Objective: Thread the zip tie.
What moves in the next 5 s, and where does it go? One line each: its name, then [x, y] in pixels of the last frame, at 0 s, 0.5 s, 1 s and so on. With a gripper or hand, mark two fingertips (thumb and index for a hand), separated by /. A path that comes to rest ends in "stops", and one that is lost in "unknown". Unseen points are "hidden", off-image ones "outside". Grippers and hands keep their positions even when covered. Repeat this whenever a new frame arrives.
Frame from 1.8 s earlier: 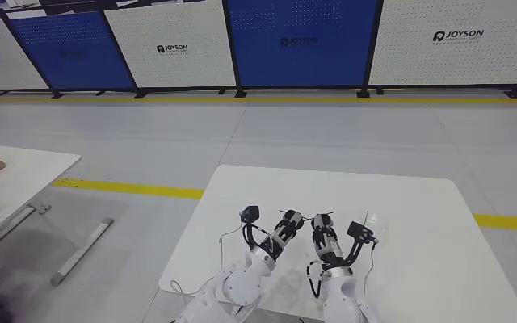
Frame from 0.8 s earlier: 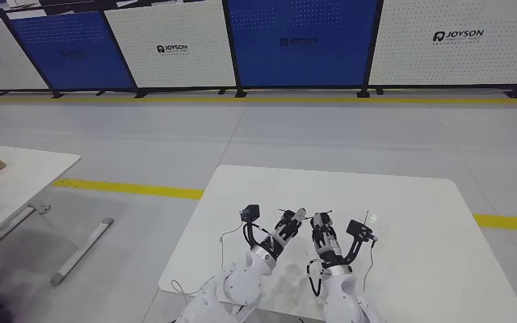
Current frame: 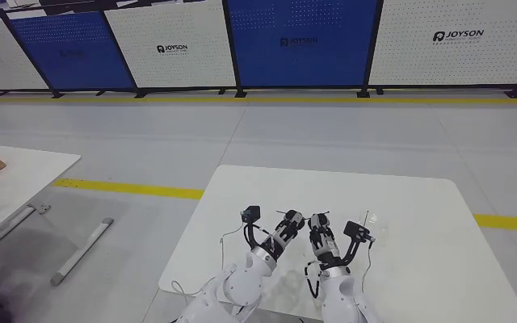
black zip tie: [292, 215] [291, 215] [291, 215] [291, 215] [291, 214] [292, 214] [294, 214] [293, 214] [293, 213] [290, 210] [286, 206]
black zip tie: [314, 216] [315, 216] [316, 216] [317, 216] [317, 217] [317, 217] [318, 217] [317, 217] [317, 217] [313, 211] [308, 204]
hand on the left: [300, 215]/[302, 219] [299, 215]/[302, 219] [299, 215]/[302, 219] [298, 215]/[301, 220] [297, 213]/[299, 218] [295, 211]/[297, 217] [295, 213]/[298, 217] [296, 211]/[297, 217] [296, 213]/[298, 217] [292, 210]/[295, 214] [288, 205]/[292, 209]
hand on the right: [314, 216]/[319, 216] [317, 215]/[321, 216] [319, 215]/[323, 215] [322, 214]/[326, 215] [322, 214]/[326, 215] [322, 215]/[326, 215] [322, 215]/[326, 216] [322, 215]/[326, 216] [320, 214]/[325, 215] [316, 215]/[332, 221] [310, 216]/[342, 228]
robot's left gripper: [301, 212]/[301, 212] [300, 213]/[301, 213] [298, 212]/[298, 212] [299, 212]/[299, 212] [300, 212]/[300, 212] [292, 212]/[301, 207] [296, 209]/[296, 209] [295, 210]/[297, 209] [296, 210]/[296, 210] [291, 204]/[291, 204] [288, 202]/[288, 202]
robot's right gripper: [313, 213]/[313, 214] [312, 214]/[312, 214] [309, 211]/[323, 218] [320, 212]/[320, 212] [317, 212]/[317, 212] [319, 213]/[320, 213] [321, 213]/[321, 213] [320, 213]/[320, 213] [319, 212]/[320, 212] [312, 210]/[331, 220] [308, 215]/[339, 226]

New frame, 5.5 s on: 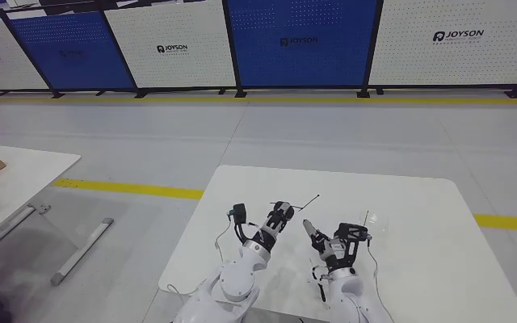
black zip tie: [286, 206] [289, 207] [291, 208] [293, 209] [294, 210] stops
black zip tie: [308, 203] [311, 204] [314, 206] [316, 208] [318, 210] [317, 211] stops
hand on the left: [288, 205]/[292, 209] [290, 206]/[294, 210] [293, 207]/[297, 211] [295, 208]/[299, 213] [297, 210]/[301, 214] stops
hand on the right: [305, 220]/[336, 233] [303, 225]/[333, 231] [304, 225]/[330, 226] [305, 223]/[327, 221] [306, 221]/[324, 217] [306, 222]/[321, 217] [306, 223]/[317, 220] [305, 224]/[314, 222] [303, 222]/[315, 217] [308, 220]/[311, 218] [308, 222]/[311, 219]
robot's left gripper: [288, 201]/[288, 201] [289, 202]/[289, 201] [293, 203]/[293, 203] [296, 204]/[296, 203] [297, 207]/[297, 206] stops
robot's right gripper: [302, 221]/[340, 226] [305, 225]/[345, 224] [300, 225]/[339, 220] [304, 220]/[328, 216] [303, 222]/[322, 217] [303, 222]/[319, 217] [310, 220]/[310, 220] [303, 224]/[310, 222] [299, 222]/[313, 217] [305, 219]/[305, 218] [305, 220]/[305, 220]

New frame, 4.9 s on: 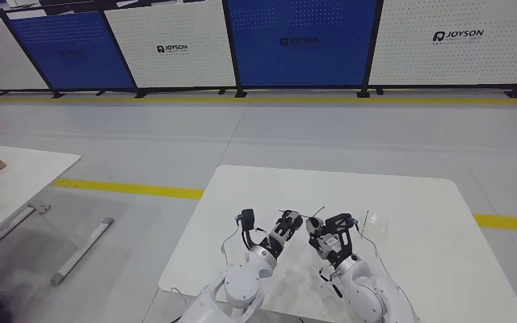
black zip tie: [295, 213] [295, 212] [296, 212] [296, 214] [295, 213] [295, 211] [293, 208] [292, 206] [282, 204] [273, 202] [270, 202]
black zip tie: [314, 214] [316, 212] [318, 212] [314, 216] [312, 215] [311, 214] [310, 212] [309, 213] [296, 212] [285, 210] [280, 209]
hand on the left: [296, 213]/[301, 218] [296, 211]/[301, 216] [297, 212]/[301, 217] [297, 214]/[301, 219] [297, 213]/[301, 218] [297, 211]/[301, 216] [296, 207]/[301, 212] [295, 205]/[300, 210] [284, 203]/[289, 208] [275, 202]/[280, 206] [272, 202]/[277, 205]
hand on the right: [308, 221]/[311, 219] [308, 223]/[311, 220] [305, 220]/[317, 216] [309, 219]/[315, 216] [309, 218]/[313, 215] [309, 218]/[312, 215] [309, 219]/[312, 217] [310, 219]/[313, 217] [336, 215]/[353, 217] [362, 212]/[388, 219] [377, 212]/[402, 221]
robot's left gripper: [297, 210]/[297, 210] [297, 208]/[297, 208] [298, 209]/[298, 209] [298, 211]/[298, 211] [297, 210]/[298, 210] [298, 208]/[298, 207] [297, 204]/[297, 203] [296, 202]/[297, 202] [287, 200]/[287, 199] [279, 201]/[279, 201] [271, 197]/[271, 197]
robot's right gripper: [305, 220]/[306, 220] [305, 221]/[306, 221] [303, 220]/[314, 216] [306, 218]/[311, 216] [307, 217]/[308, 216] [307, 217]/[307, 217] [307, 218]/[307, 218] [308, 219]/[309, 219] [322, 213]/[342, 210] [379, 213]/[412, 216] [378, 213]/[412, 216]

